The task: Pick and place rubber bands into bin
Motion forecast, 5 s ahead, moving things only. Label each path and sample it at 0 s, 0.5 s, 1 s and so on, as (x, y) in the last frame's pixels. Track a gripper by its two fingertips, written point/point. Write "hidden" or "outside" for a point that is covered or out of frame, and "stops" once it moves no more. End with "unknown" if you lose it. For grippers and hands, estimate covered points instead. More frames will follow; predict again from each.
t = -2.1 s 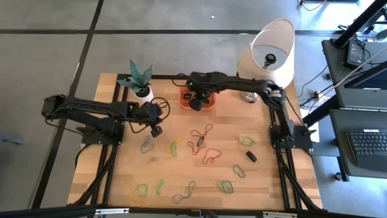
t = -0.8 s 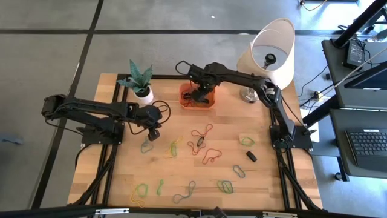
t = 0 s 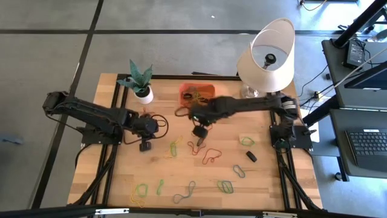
robot's left gripper: (155, 138)/(155, 138) (161, 136)/(161, 137) (168, 148)/(168, 148) (162, 172)/(162, 172) (161, 184)/(164, 186) (156, 180)/(160, 182) (161, 180)/(161, 180) (177, 138)/(177, 138) (196, 92)/(196, 92) (198, 97)/(198, 97) (194, 95)/(195, 99)
robot's right gripper: (202, 120)/(202, 120) (223, 137)/(223, 137) (234, 140)/(234, 140) (237, 141)/(237, 141) (238, 143)/(238, 142) (237, 143)/(237, 142) (237, 143)/(237, 142) (235, 142)/(235, 142) (234, 137)/(234, 137) (234, 131)/(234, 131) (233, 130)/(234, 130)

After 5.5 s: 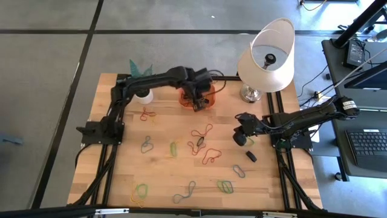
robot's left gripper: (200, 100)/(200, 100) (190, 133)/(190, 133) (169, 141)/(169, 141) (156, 146)/(156, 146) (153, 152)/(153, 152) (153, 153)/(153, 153) (154, 149)/(154, 149) (154, 137)/(154, 137) (153, 130)/(153, 130) stops
robot's right gripper: (234, 131)/(234, 131) (234, 134)/(234, 133) (235, 135)/(235, 135) (249, 150)/(250, 149) (251, 160)/(256, 156) (249, 157)/(249, 157) (228, 147)/(228, 146) (196, 109)/(196, 109) (198, 99)/(198, 99) (198, 102)/(201, 99) (196, 97)/(200, 92)

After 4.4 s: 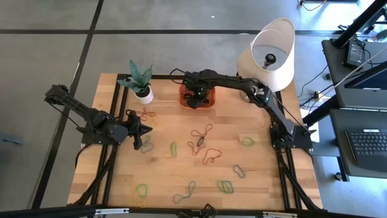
robot's left gripper: (153, 129)/(153, 129) (152, 129)/(152, 129) (152, 132)/(152, 132) (152, 135)/(152, 135) (155, 127)/(155, 127) (147, 114)/(150, 116) (141, 109)/(146, 110) (143, 115)/(147, 115) (148, 119)/(148, 119) (151, 113)/(151, 113) (161, 112)/(161, 112)
robot's right gripper: (198, 101)/(200, 99) (196, 99)/(200, 94) (194, 102)/(195, 100) (207, 124)/(207, 124) (230, 139)/(230, 139) (236, 138)/(236, 138) stops

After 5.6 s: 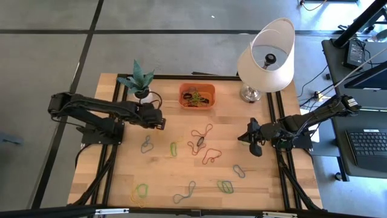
red rubber band: hidden hidden (157, 126) (158, 127) (157, 127) hidden hidden hidden (153, 133) stops
yellow rubber band: hidden (156, 130) (154, 130) hidden hidden hidden hidden hidden (153, 136) stops
robot's left gripper: (155, 124)/(155, 124) (150, 125)/(152, 125) (149, 121)/(154, 122) (148, 129)/(152, 131) (150, 134)/(151, 134) (150, 121)/(150, 121) (155, 102)/(155, 102) (154, 109)/(154, 109) (140, 129)/(140, 129) (155, 124)/(155, 124) (159, 121)/(161, 122)

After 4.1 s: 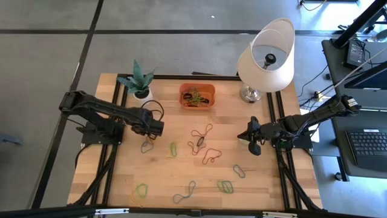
robot's left gripper: (141, 130)/(141, 130) (157, 123)/(157, 123) (158, 121)/(162, 122) (157, 123)/(163, 125) (148, 135)/(152, 137) (146, 144)/(150, 146) (145, 146)/(145, 146) (148, 123)/(148, 123) (176, 94)/(176, 94) (196, 95)/(196, 95) (199, 103)/(201, 105)

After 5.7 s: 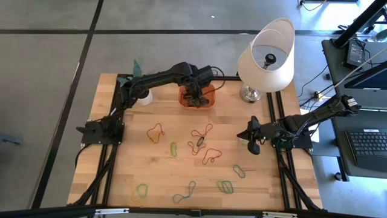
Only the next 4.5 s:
robot's left gripper: (196, 95)/(197, 95) (185, 109)/(185, 109) (155, 123)/(155, 123) (148, 128)/(148, 128) (148, 129)/(148, 129) (149, 128)/(149, 128) (149, 120)/(149, 120) (149, 116)/(149, 116) stops
robot's right gripper: (237, 136)/(237, 136) (229, 130)/(229, 130) (212, 145)/(213, 144) (212, 159)/(213, 153) (212, 162)/(213, 158) (209, 155)/(209, 154) (201, 115)/(201, 115) (198, 92)/(198, 92) (193, 97)/(193, 97) (194, 98)/(194, 97)

